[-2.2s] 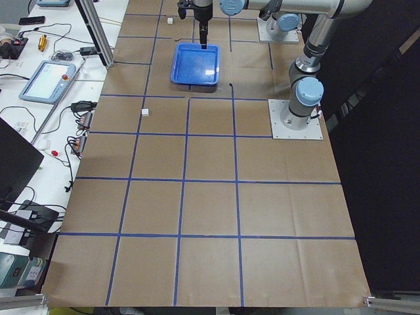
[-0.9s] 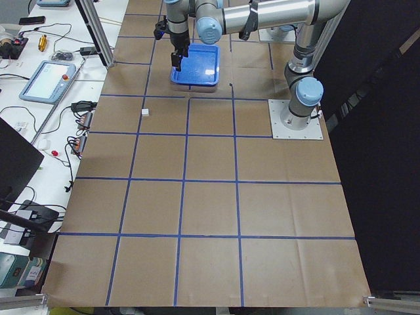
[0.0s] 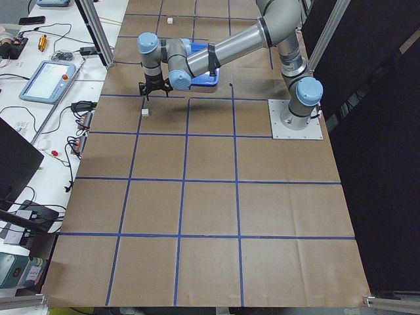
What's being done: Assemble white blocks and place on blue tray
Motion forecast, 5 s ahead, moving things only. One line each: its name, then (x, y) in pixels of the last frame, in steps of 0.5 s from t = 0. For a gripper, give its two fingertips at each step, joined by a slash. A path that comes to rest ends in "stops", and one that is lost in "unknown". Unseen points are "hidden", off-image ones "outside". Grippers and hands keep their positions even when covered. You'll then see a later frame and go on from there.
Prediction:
small white block: (145, 112) (145, 112) (145, 112) (144, 112) (144, 105) (151, 85) (166, 76) (182, 69) (197, 63) stops
robot's left gripper: (150, 99)/(167, 96) (140, 107)/(157, 109) (137, 112)/(153, 114) (142, 115)/(151, 116) (142, 110)/(149, 111) (148, 91)/(155, 92) (167, 71)/(173, 71) (186, 63)/(192, 64) (195, 67)/(201, 67) (195, 66)/(203, 66) (190, 57)/(204, 57)
robot's right gripper: outside outside outside outside outside (179, 0)/outside (177, 10)/(165, 10) (178, 17)/(165, 17) (179, 21)/(166, 20) stops

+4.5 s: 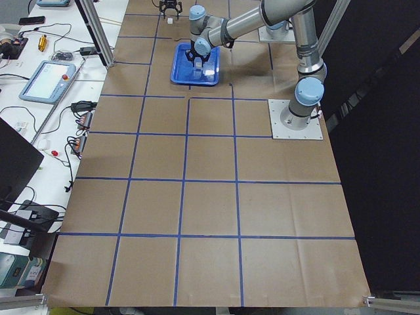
small white block: (170, 20) (170, 20) (170, 20) (169, 20) (167, 17) (168, 19) (172, 25) (176, 31) (182, 39) (189, 48) (196, 56)
robot's left gripper: (195, 67)/(203, 67) (190, 58)/(204, 57) (196, 47)/(213, 43) (203, 42)/(215, 33) (199, 46)/(202, 34) (195, 41)/(198, 29) stops
robot's right gripper: (179, 22)/(167, 21) (179, 22)/(168, 22) (176, 23)/(170, 22) (175, 22)/(170, 21) (173, 20)/(168, 19) (167, 13)/(162, 12) (170, 16)/(165, 15) (180, 30)/(174, 30) (189, 47)/(184, 46) (199, 55)/(193, 54) (201, 58)/(196, 57)

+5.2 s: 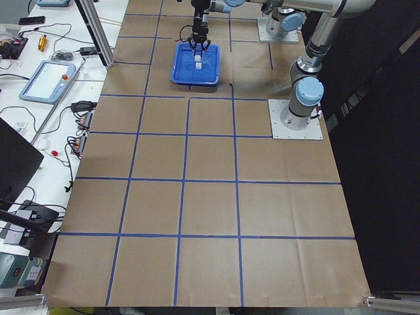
robot's right gripper: (202, 59)/(196, 58) (203, 61)/(198, 60) (204, 62)/(198, 61) (203, 62)/(197, 62) (202, 63)/(197, 62) (202, 63)/(197, 62) (204, 62)/(196, 62) (206, 61)/(192, 59) (204, 58)/(190, 55) (200, 46)/(186, 43) (196, 26)/(186, 20)

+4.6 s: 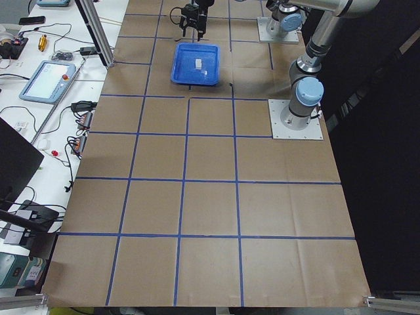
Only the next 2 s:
robot's right gripper: (199, 42)/(185, 37) (194, 20)/(186, 14) (194, 4)/outside outside outside

